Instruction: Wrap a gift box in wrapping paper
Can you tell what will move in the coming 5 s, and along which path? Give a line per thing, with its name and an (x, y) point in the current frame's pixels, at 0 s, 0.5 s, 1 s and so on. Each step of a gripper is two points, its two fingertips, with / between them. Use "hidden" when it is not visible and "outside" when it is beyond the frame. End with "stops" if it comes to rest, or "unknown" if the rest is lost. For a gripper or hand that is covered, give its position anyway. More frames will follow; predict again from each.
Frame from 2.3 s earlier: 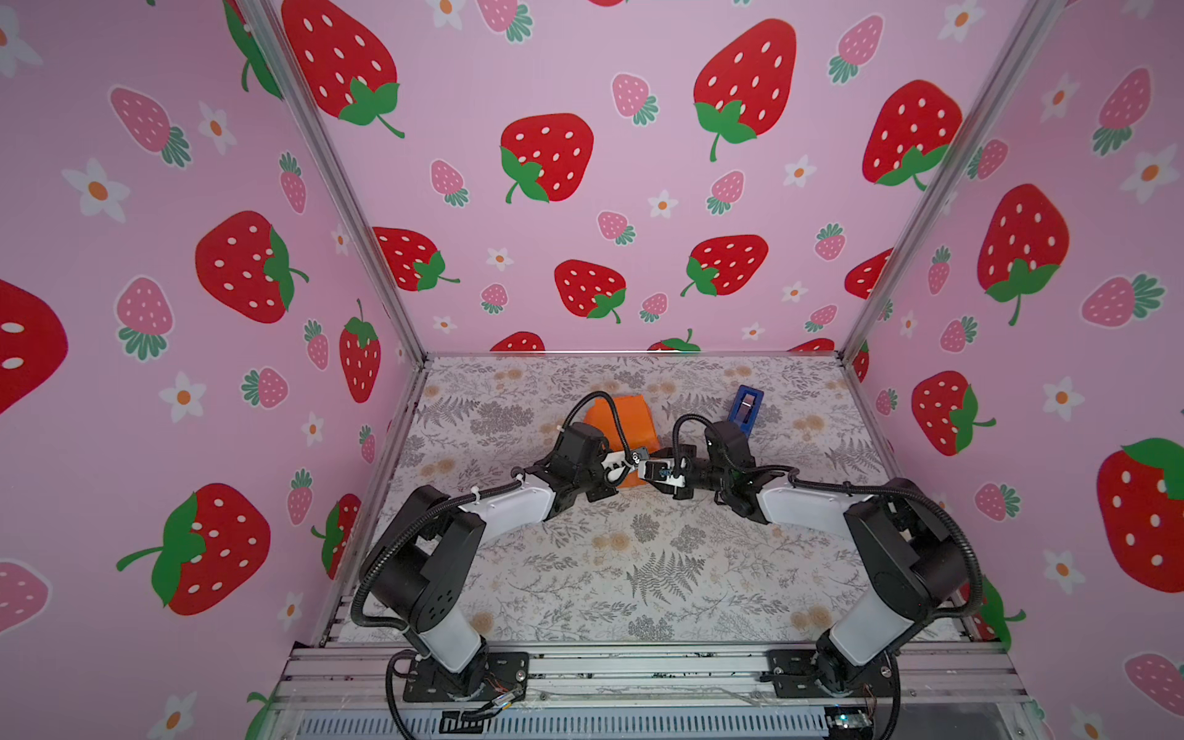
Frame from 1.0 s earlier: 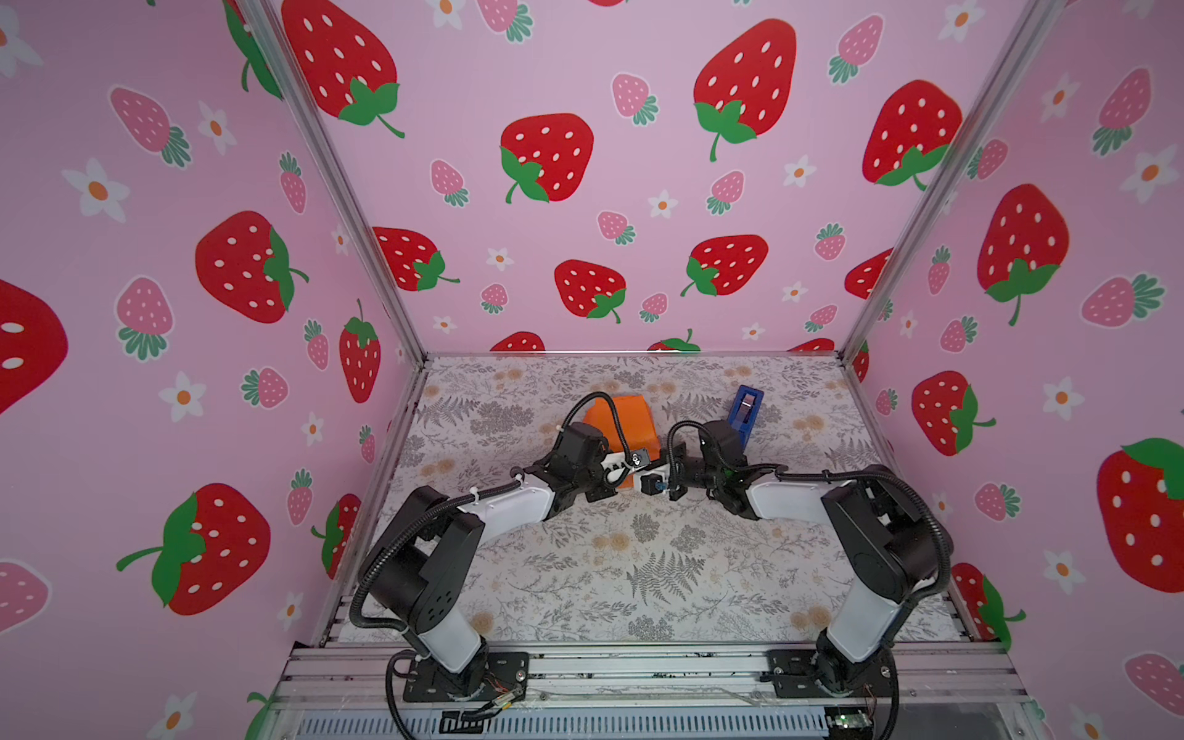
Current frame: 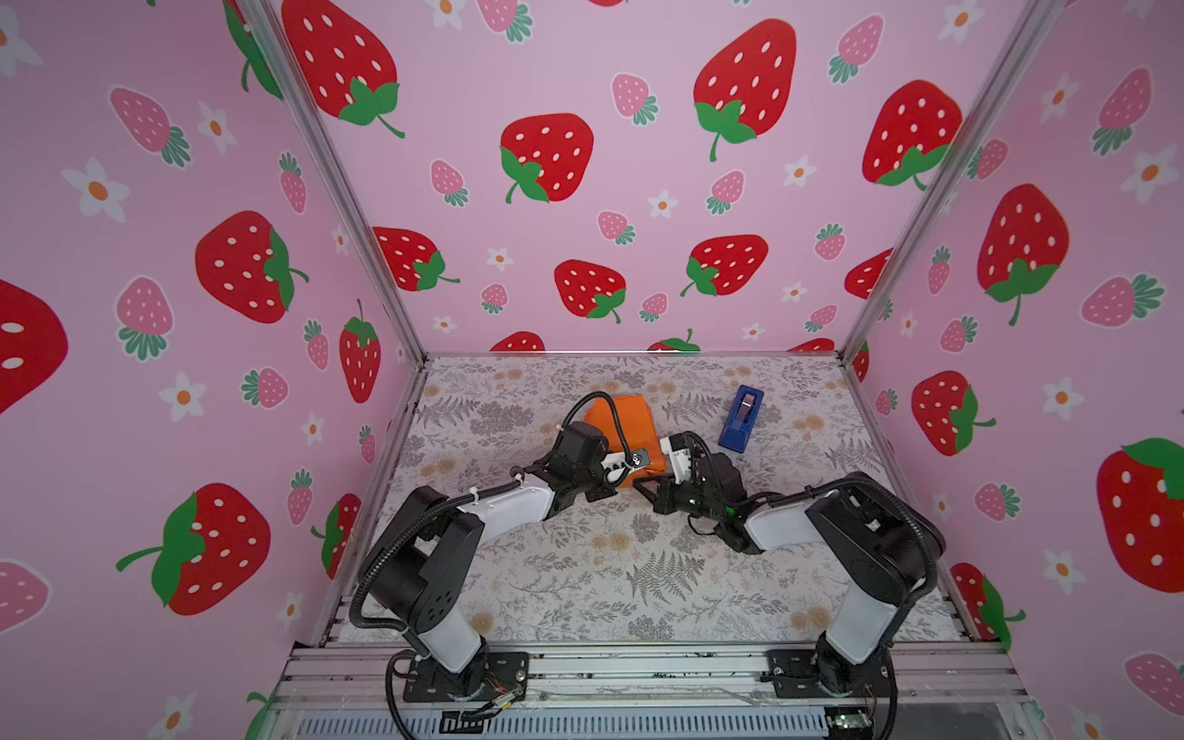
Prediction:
robot's left gripper: (618, 462)/(620, 471) (619, 464)/(621, 471) (618, 465)/(621, 475) (615, 465)/(619, 481) (630, 437)/(633, 443) (632, 482)/(632, 482) (630, 473)/(630, 473) stops

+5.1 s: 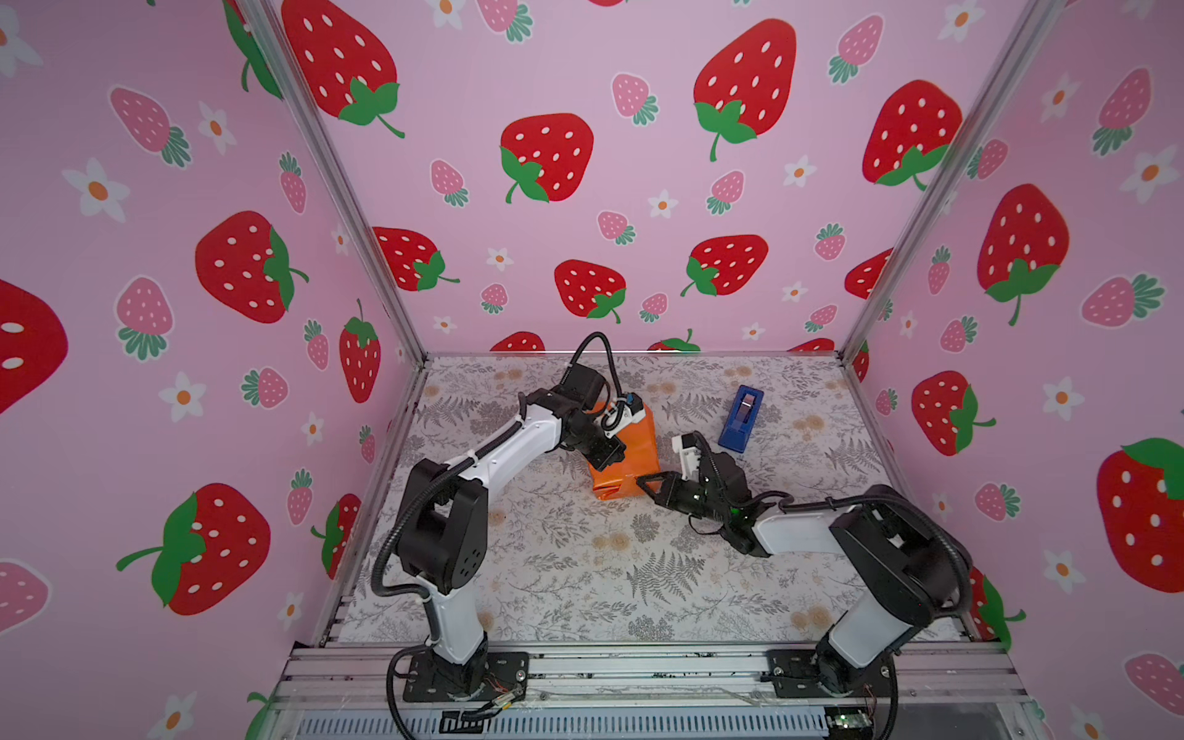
orange wrapping paper: (620, 448) (620, 448) (629, 459) (645, 476) (677, 509) (677, 503) (673, 481) (646, 490) (628, 497) stops
robot's left gripper: (621, 457)/(622, 457) (562, 440)/(574, 441) (581, 441)/(592, 438) (635, 447)/(643, 446) (650, 458)/(658, 461) (606, 421)/(616, 425) (530, 401)/(542, 397) (536, 448)/(547, 440) (526, 458)/(543, 448) stops
robot's right gripper: (639, 480)/(639, 480) (658, 437)/(669, 441) (623, 499)/(631, 500) (721, 450)/(733, 458) (719, 496)/(729, 508) (711, 495)/(712, 497) (685, 442)/(685, 442) (648, 468)/(648, 468) (603, 468)/(613, 464) (624, 463)/(626, 463) (608, 494)/(608, 494)

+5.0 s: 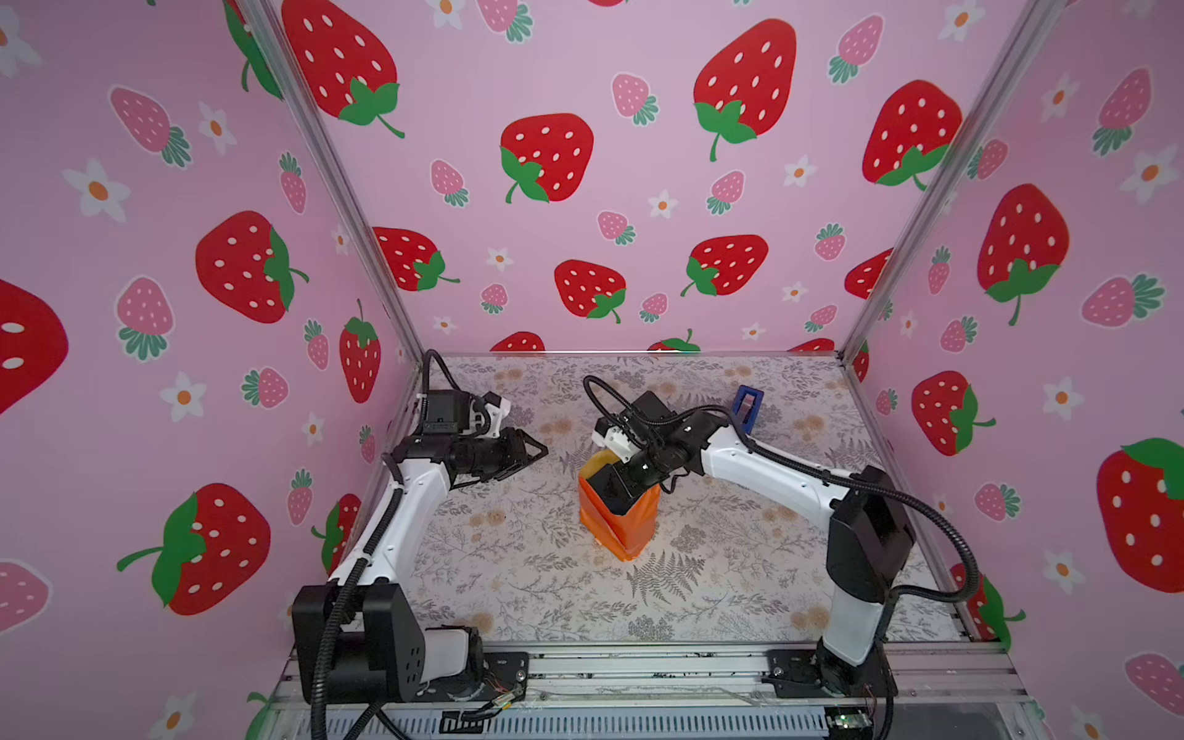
orange wrapping paper: (622, 501) (623, 499) (623, 499) (623, 499) (623, 500) (623, 499) (620, 481) (620, 473) stops
dark gift box: (620, 507) (623, 505) (623, 505) (623, 505) (623, 505) (623, 505) (619, 492) (619, 485) stops
robot's left gripper: (532, 457)/(545, 450) (541, 465)/(552, 458) (543, 465)/(553, 458) (557, 473)/(567, 467) (589, 470)/(595, 467) (589, 498)/(593, 495) (579, 487)/(584, 484) (557, 471)/(568, 464) (532, 463)/(552, 443) (551, 452)/(582, 458) (567, 462)/(599, 474)
robot's right gripper: (608, 494)/(608, 494) (605, 479)/(605, 479) (609, 496)/(609, 496) (610, 485)/(610, 485) (685, 492)/(689, 492) (652, 525)/(653, 525) (657, 492)/(658, 492) (666, 485)/(672, 487) (669, 478)/(688, 474) (662, 488)/(687, 466) (631, 480)/(653, 454)

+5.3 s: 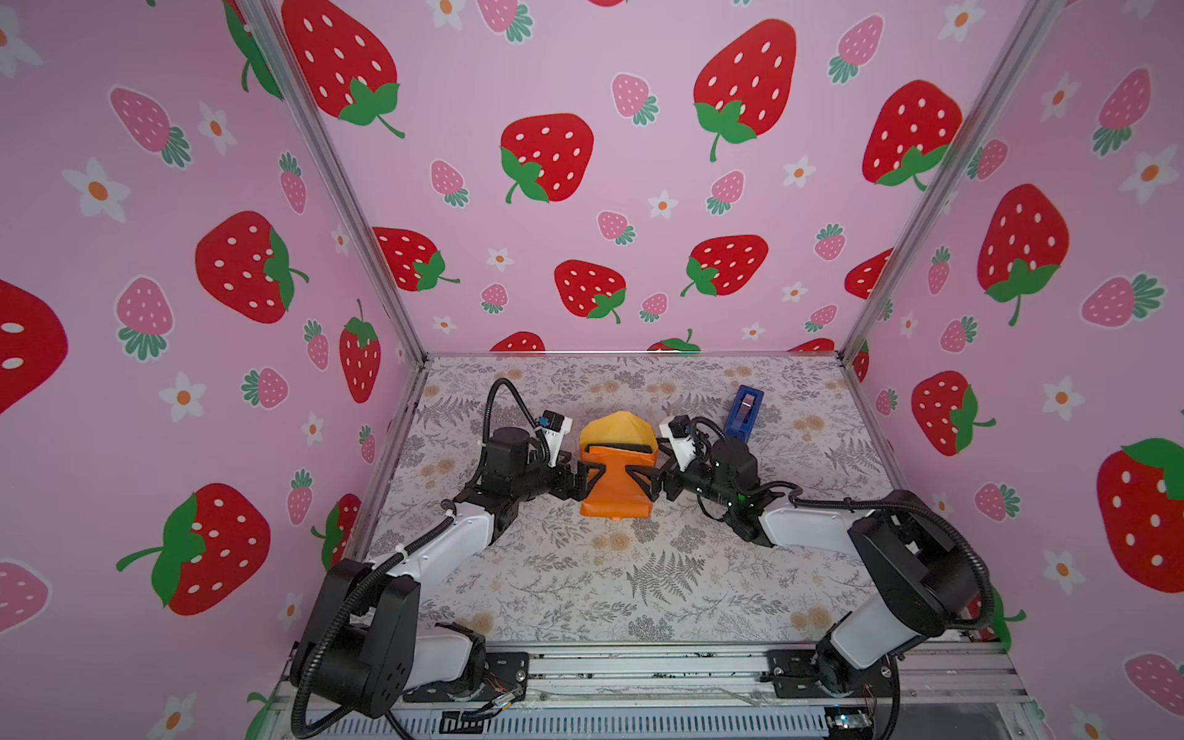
robot's left gripper: (571, 455)/(602, 468) (574, 451)/(604, 460) (578, 456)/(607, 462) (582, 459)/(607, 465) (582, 448)/(596, 450) (589, 450)/(597, 452) (589, 451)/(596, 452) (596, 455)/(597, 456) stops
robot's right gripper: (627, 466)/(652, 444) (633, 460)/(660, 444) (633, 455)/(659, 442) (630, 461)/(656, 452) (633, 458)/(656, 452) (641, 451)/(664, 449) (650, 446)/(656, 445) (654, 446)/(655, 446) (649, 447)/(663, 447) (652, 443)/(674, 444) (658, 452)/(681, 452)

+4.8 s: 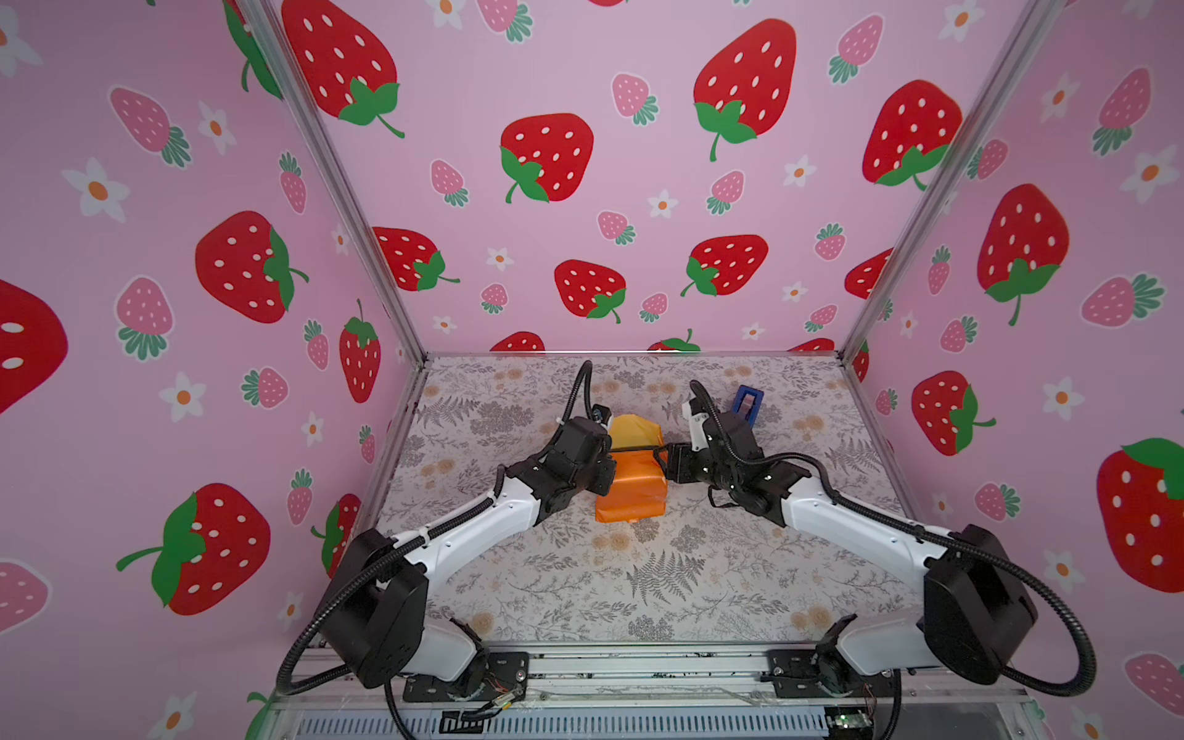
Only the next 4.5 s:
robot's left gripper: (597, 457)/(608, 461) (596, 466)/(618, 474) (586, 474)/(608, 482) (596, 453)/(619, 460) (601, 453)/(621, 459) (594, 448)/(618, 455) (595, 451)/(620, 459) (599, 453)/(623, 461) (599, 450)/(624, 458) (569, 433)/(599, 439)
robot's right gripper: (656, 450)/(677, 451) (652, 467)/(676, 466) (679, 462)/(701, 462) (672, 476)/(692, 465) (659, 477)/(674, 460) (658, 462)/(672, 448) (660, 457)/(670, 449) (656, 457)/(671, 450) (649, 449)/(661, 447) (654, 444)/(659, 443)

